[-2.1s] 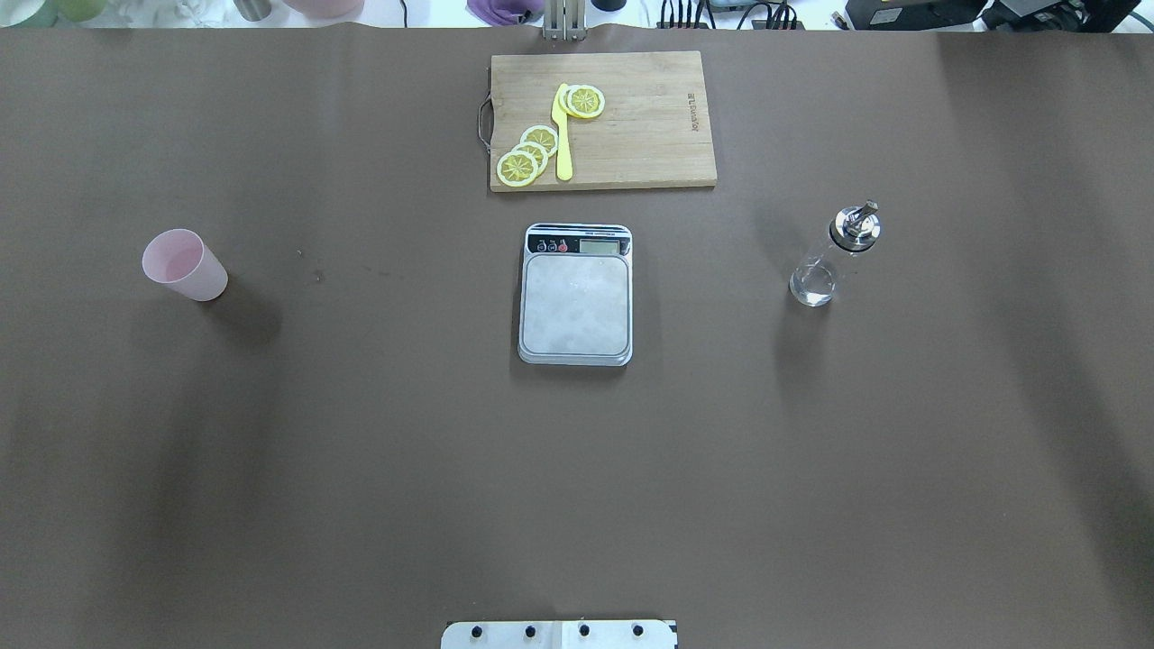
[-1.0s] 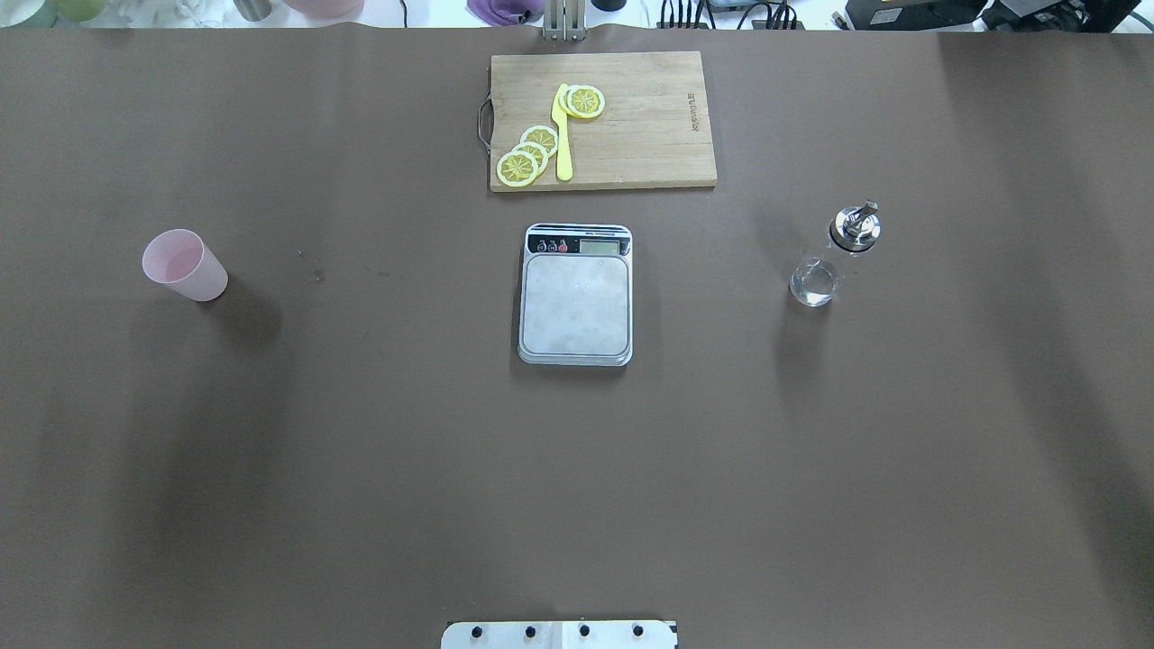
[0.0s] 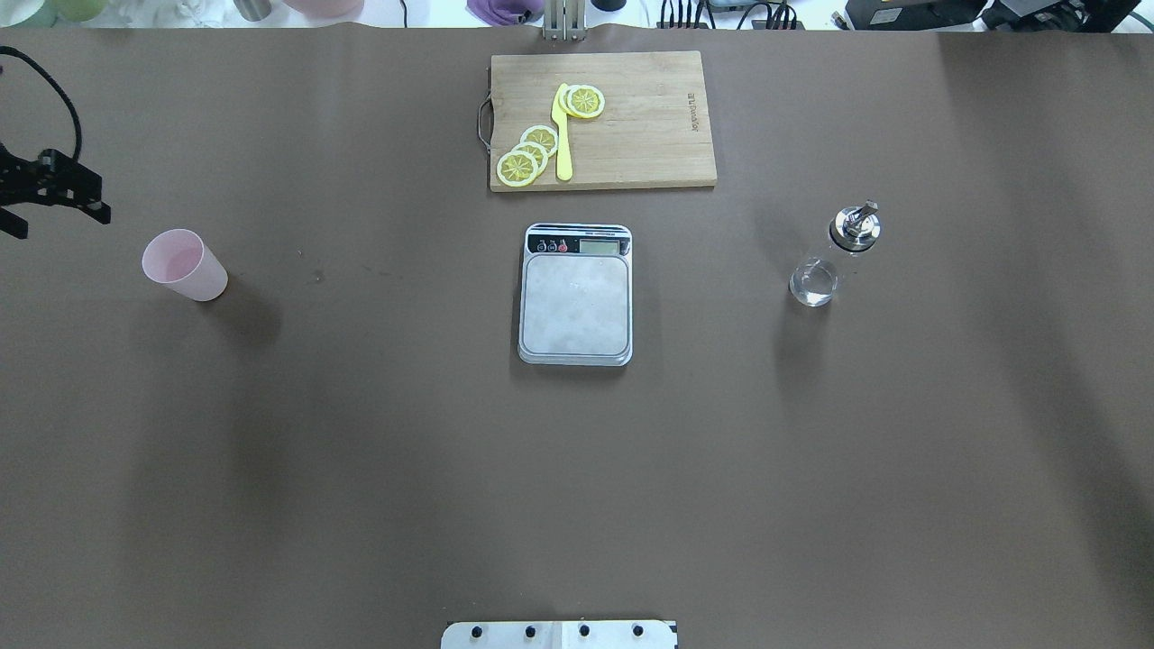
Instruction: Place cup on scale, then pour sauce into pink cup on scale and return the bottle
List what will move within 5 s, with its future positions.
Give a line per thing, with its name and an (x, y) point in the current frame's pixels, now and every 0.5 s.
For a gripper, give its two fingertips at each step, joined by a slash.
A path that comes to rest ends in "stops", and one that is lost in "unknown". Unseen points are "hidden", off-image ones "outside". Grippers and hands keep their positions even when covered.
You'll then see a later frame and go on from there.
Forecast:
pink plastic cup: (184, 265) (184, 265) (184, 265) (184, 265) (213, 246) (347, 223) (500, 235) (566, 263) (583, 275) stops
robot's left gripper: (30, 229)/(106, 216) (80, 249)/(151, 241) (104, 250)/(170, 243) (135, 262)/(180, 258) (181, 247)/(183, 247) (312, 208)/(314, 208) (467, 234)/(469, 234) (549, 252)/(551, 252) (549, 272)/(560, 273) (518, 245)/(581, 248) (410, 207)/(487, 205)

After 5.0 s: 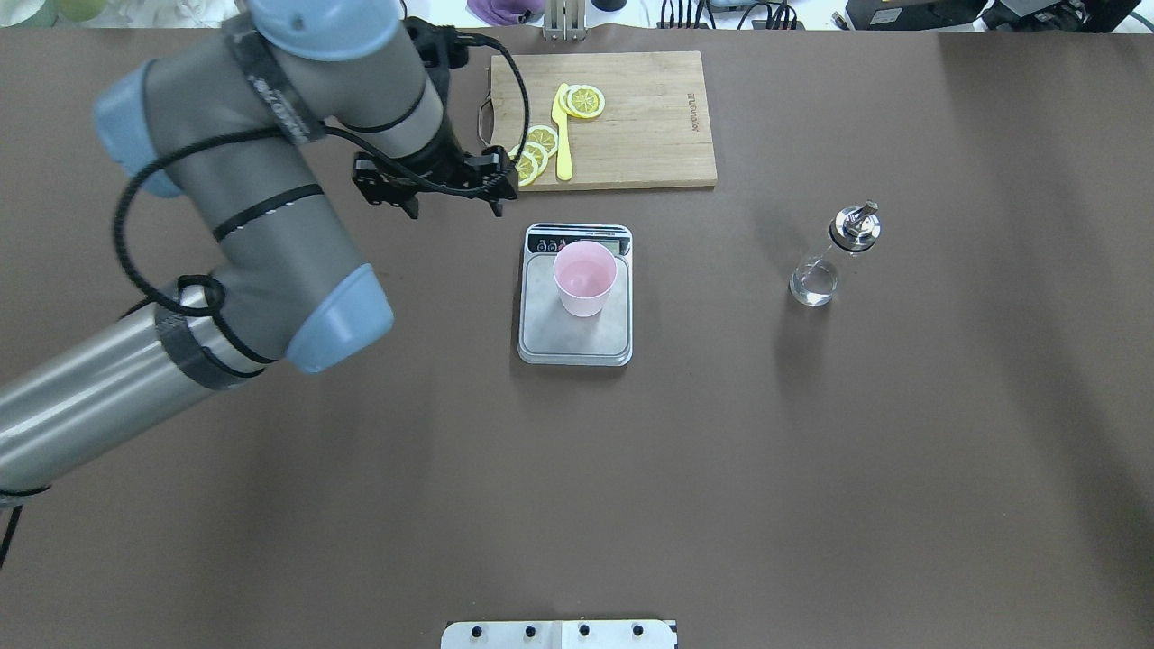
robot's left gripper: (418, 208)/(494, 207) (246, 192)/(323, 195) (102, 182)/(179, 198) (64, 175)/(141, 194) (24, 157)/(101, 181) (24, 153)/(101, 177) (28, 148)/(105, 173) (32, 143)/(109, 167) (34, 139)/(112, 163) (35, 136)/(113, 160) (37, 130)/(116, 154)
robot's right gripper: outside outside (1145, 308)/outside (1078, 308)/(1116, 273) (994, 273)/(1025, 231) (929, 263)/(959, 218) (875, 271)/(903, 231) (828, 270)/(857, 230) (830, 283)/(856, 242) (827, 277)/(854, 233) (809, 292)/(837, 247)

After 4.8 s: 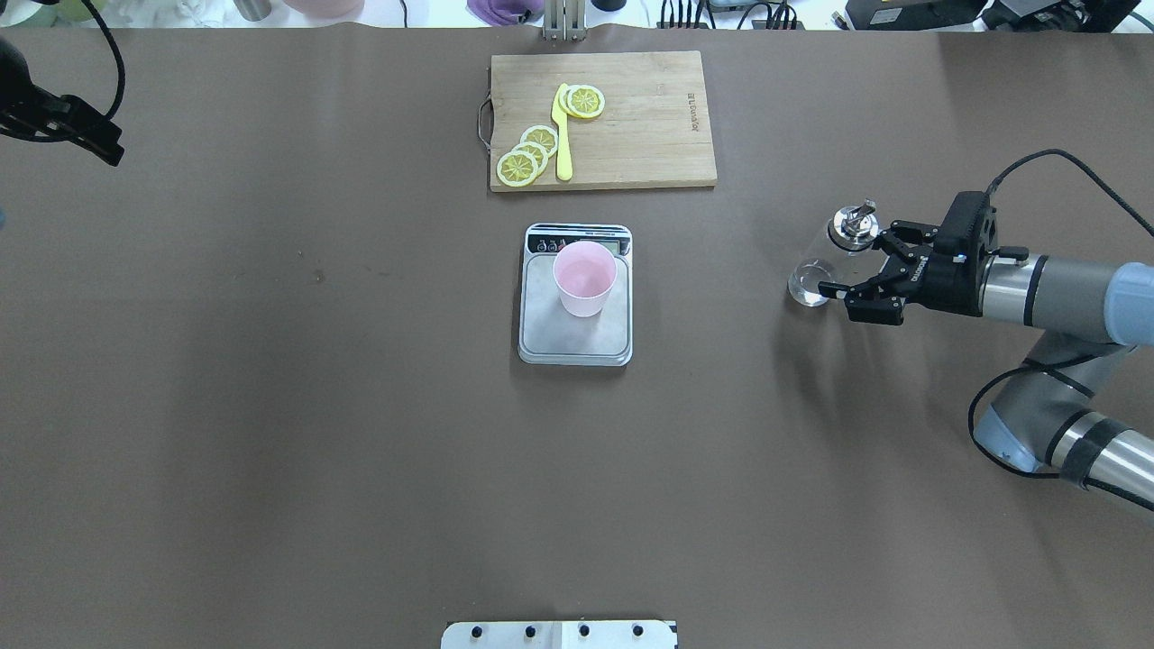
clear glass bottle with metal spout: (831, 256) (826, 257) (826, 251) (823, 243) (819, 232) (815, 212) (780, 221) (744, 243) (729, 259) (718, 269) (721, 253)
robot's right gripper: (817, 286)/(845, 241) (801, 290)/(829, 245) (798, 259)/(823, 227) (795, 246)/(821, 216) (797, 240)/(824, 210) (795, 219)/(826, 190) (749, 213)/(788, 181) (704, 263)/(744, 225) (691, 292)/(720, 248) (690, 292)/(714, 245) (688, 271)/(712, 224)

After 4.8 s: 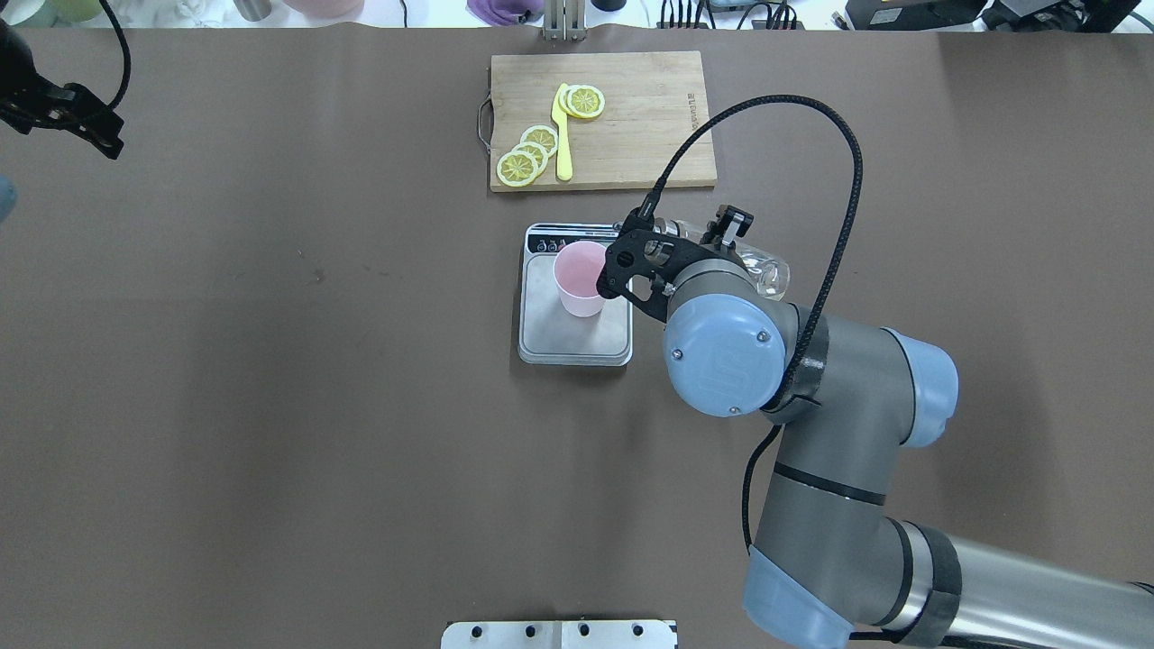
clear glass bottle with metal spout: (719, 256) (724, 248) (735, 242) (745, 236) (726, 231) (715, 221) (715, 219) (715, 217) (720, 224) (730, 241) (760, 235)
robot's right gripper: (689, 276)/(713, 229) (692, 269)/(711, 221) (709, 266)/(719, 214) (730, 258)/(732, 205) (718, 254)/(715, 201) (709, 246)/(704, 193) (712, 233)/(703, 180) (712, 232)/(703, 179) (701, 247)/(709, 195) (694, 260)/(716, 212) (708, 248)/(744, 207)

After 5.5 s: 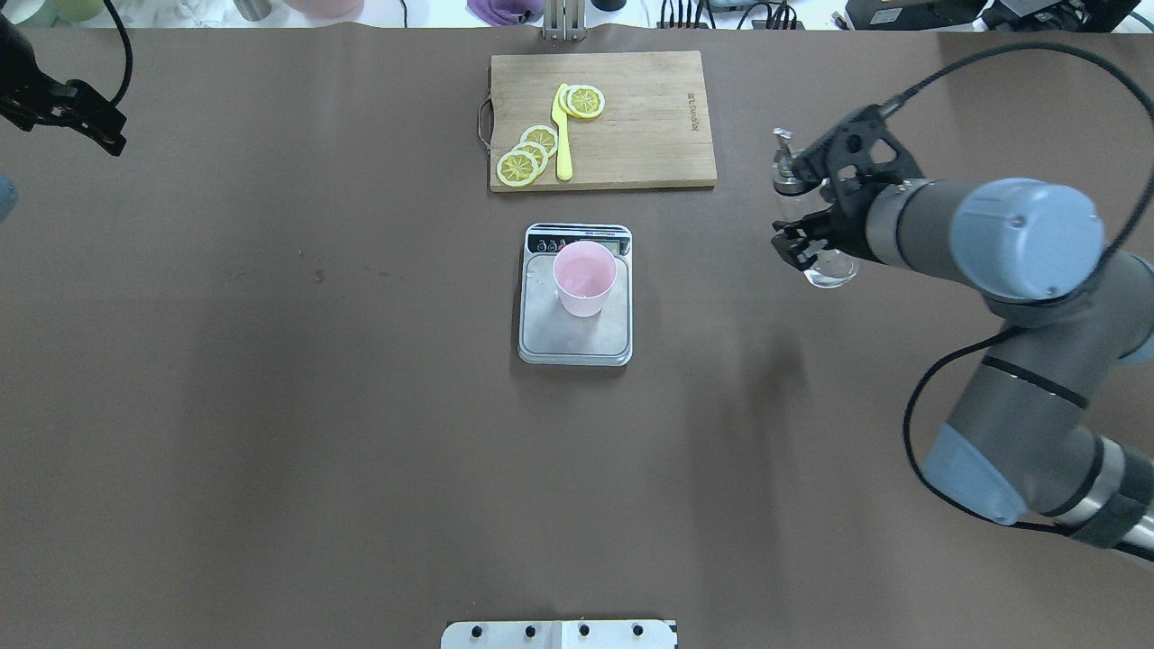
clear glass bottle with metal spout: (810, 220) (900, 222) (893, 219) (879, 229) (884, 238) (899, 256) (904, 265) stops
robot's right gripper: (804, 226)/(845, 193) (879, 226)/(917, 197) (860, 220)/(894, 190) (846, 232)/(875, 202) (851, 241)/(880, 210) (878, 262)/(904, 231) (879, 272)/(908, 235) (885, 282)/(922, 234) (949, 312)/(986, 263) (1062, 305)/(1101, 256) (1123, 249)/outside

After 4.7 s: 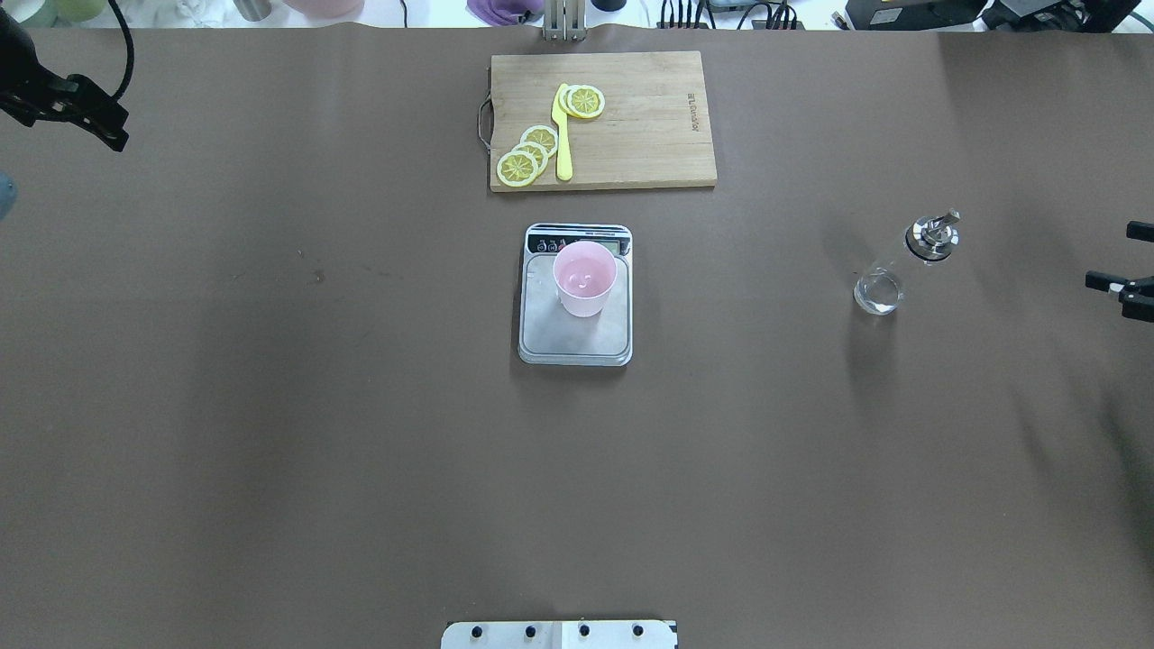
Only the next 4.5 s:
robot's left gripper: (37, 119)/(119, 143) (36, 125)/(118, 147) (24, 141)/(106, 162) (12, 154)/(94, 174) (6, 162)/(88, 182) outside/(78, 180) outside/(37, 170) outside outside outside
robot's right gripper: (1086, 277)/(1125, 231) outside outside outside outside outside outside stops

